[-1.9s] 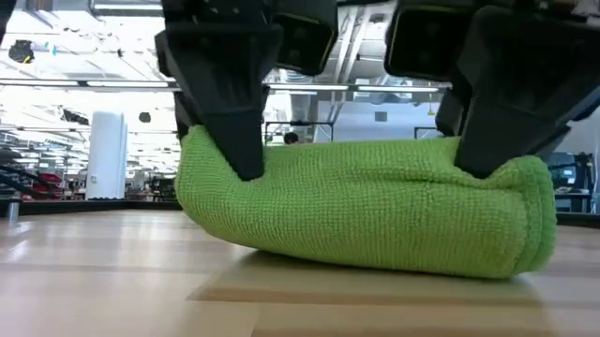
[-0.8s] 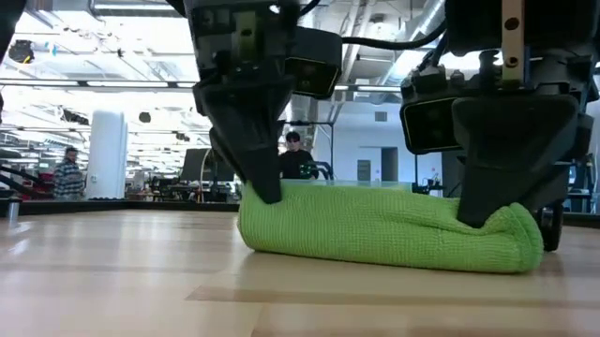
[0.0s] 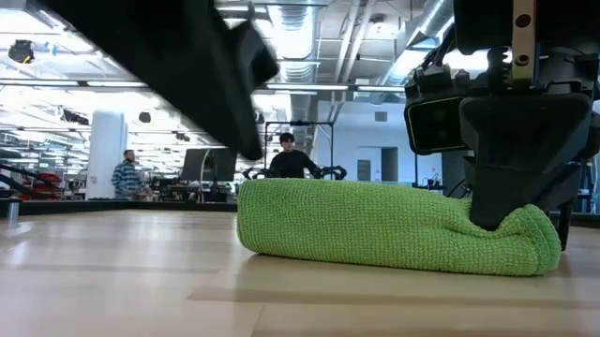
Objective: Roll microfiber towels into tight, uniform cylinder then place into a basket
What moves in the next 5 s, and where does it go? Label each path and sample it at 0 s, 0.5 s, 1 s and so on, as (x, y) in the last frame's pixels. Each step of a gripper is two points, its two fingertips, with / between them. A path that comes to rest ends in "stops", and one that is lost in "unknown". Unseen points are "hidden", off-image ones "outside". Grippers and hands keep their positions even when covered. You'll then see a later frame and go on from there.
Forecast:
green microfiber towel: (394, 227) (397, 229) (412, 231) (426, 234) (440, 236) (447, 238) (442, 227) (441, 224) (439, 230) (439, 236) (443, 235)
left gripper: (252, 159)/(257, 154) (300, 223)/(304, 215) (325, 209)/(331, 201) (325, 217)/(326, 212) (325, 224)/(321, 223) (322, 228)/(315, 228) (317, 228)/(309, 228) (316, 227)/(307, 228) (316, 227)/(308, 228) (325, 212)/(321, 212) (362, 159)/(368, 151)
right gripper: (485, 229)/(487, 223) (487, 228)/(489, 223) (492, 227)/(495, 222) (497, 223)/(499, 218) (502, 219)/(504, 215) (513, 214)/(512, 209) (524, 183)/(519, 179) (482, 166)/(484, 163) (482, 199)/(487, 196) (495, 234)/(501, 230) (504, 236)/(509, 231)

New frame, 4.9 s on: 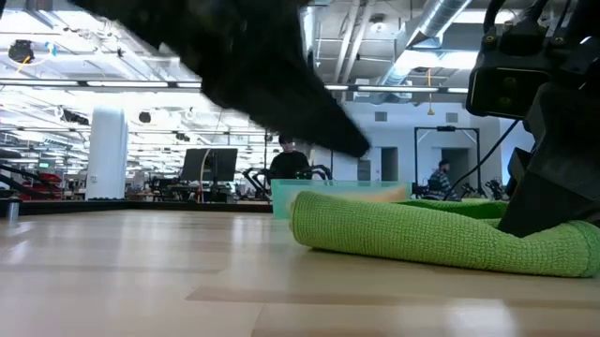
left gripper: (360, 156)/(366, 149) (369, 169)/(375, 162) (378, 182)/(384, 175) (362, 221)/(356, 219) (354, 228)/(346, 228) stops
right gripper: (504, 236)/(509, 231) (504, 235)/(509, 231) (503, 235)/(508, 230) (502, 234)/(507, 230) (510, 229)/(509, 225) (517, 226)/(512, 221) outside (598, 178)/(552, 159) (598, 61)/(504, 40) (598, 165)/(512, 141) (598, 237)/(516, 208)

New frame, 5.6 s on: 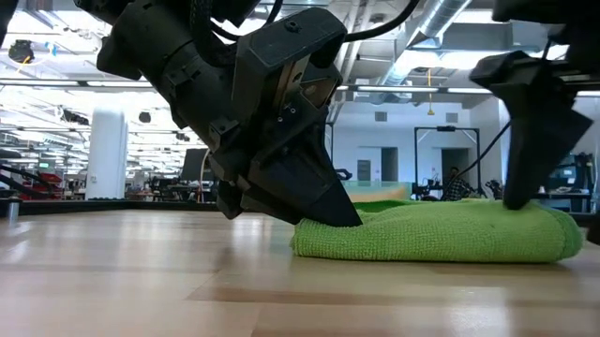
green microfiber towel: (439, 232) (436, 233) (425, 233) (410, 232) (407, 230) (407, 230) (403, 230) (401, 230) (400, 230) (402, 229) (397, 216)
left gripper: (357, 226)/(348, 227) (357, 227)/(347, 228) (352, 228)/(343, 228) (336, 214)/(331, 213) (297, 159)/(301, 153) (308, 177)/(312, 171) (312, 226)/(320, 203) (317, 249)/(325, 217) (324, 251)/(329, 218) (336, 247)/(335, 223) (330, 217)/(330, 203)
right gripper: (593, 241)/(512, 208) (582, 262)/(516, 222) (550, 265)/(510, 227) (514, 256)/(499, 227) (513, 256)/(499, 227) (513, 256)/(499, 227) (504, 255)/(492, 226) (498, 254)/(487, 225) (494, 254)/(484, 225) (493, 254)/(484, 225) (508, 241)/(495, 212)

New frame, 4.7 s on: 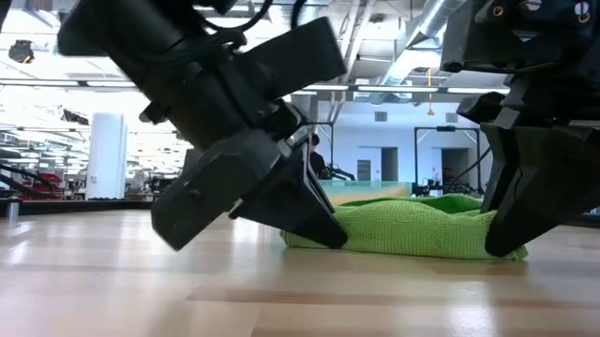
green microfiber towel: (403, 228) (392, 208) (399, 201) (411, 197) (435, 187) (422, 225) (398, 215) (369, 218) (374, 217) (377, 215) (384, 214)
left gripper: (341, 244)/(337, 226) (322, 199)/(324, 188) (329, 185)/(329, 177) (342, 178)/(339, 172) (345, 141)/(341, 140) (303, 193)/(302, 185) (290, 187)/(302, 183) (272, 194)/(275, 189) (212, 175)/(227, 183) (193, 166)/(215, 179) (308, 193)/(318, 183)
right gripper: (493, 254)/(484, 225) (517, 232)/(502, 204) (523, 208)/(507, 185) (524, 184)/(510, 167) (598, 112)/(577, 118) (592, 198)/(563, 186) (543, 171)/(531, 178) (487, 172)/(493, 178) (490, 173)/(496, 179) (493, 174)/(498, 180) (496, 173)/(501, 179)

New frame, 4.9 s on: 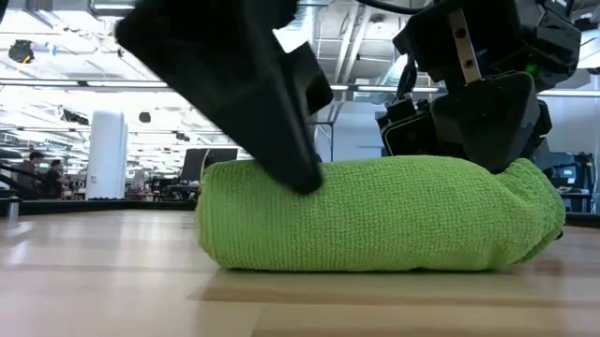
green microfiber towel: (380, 214) (401, 212) (407, 213) (413, 215) (422, 217) (434, 219) (445, 221) (452, 225) (455, 227) (464, 211) (457, 199)
left gripper: (307, 192)/(316, 182) (316, 198)/(325, 191) (306, 202)/(315, 195) (296, 207)/(305, 200) (303, 212)/(312, 205) (323, 218)/(330, 212) (343, 224)/(349, 219) (351, 232)/(357, 227) (352, 236)/(360, 230) (366, 236)/(372, 230) (377, 233)/(372, 232)
right gripper: (495, 173)/(501, 179) (498, 174)/(502, 179) (492, 173)/(498, 178) (487, 173)/(493, 178) (488, 174)/(494, 179) (493, 178)/(498, 181) (499, 182)/(502, 183) (505, 186)/(507, 185) (539, 174)/(528, 174) (562, 182)/(548, 175) (534, 160)/(530, 155)

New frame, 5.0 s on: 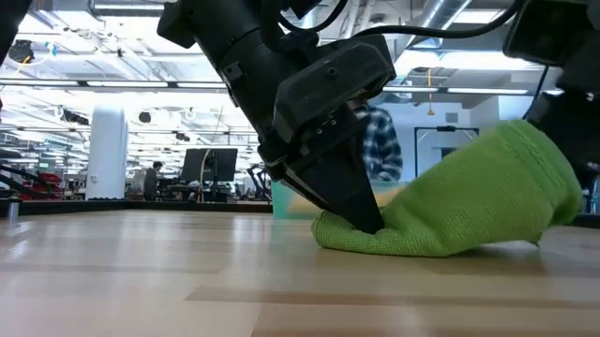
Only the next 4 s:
green microfiber towel: (457, 199) (460, 204) (463, 209) (463, 216) (461, 227) (461, 229) (461, 230) (463, 232) (466, 236)
left gripper: (377, 233)/(372, 232) (378, 233)/(373, 232) (380, 233)/(374, 231) (381, 232)/(375, 231) (381, 230)/(375, 229) (381, 229)/(376, 228) (382, 228)/(376, 227) (384, 227)/(378, 226) (387, 226)/(381, 225)
right gripper: (534, 160)/(530, 155) (526, 158)/(525, 155) (518, 156)/(520, 154) (525, 171)/(528, 169) (552, 212)/(553, 207) (532, 211)/(535, 207) (512, 210)/(517, 207) (504, 214)/(510, 211) (514, 225)/(519, 221)

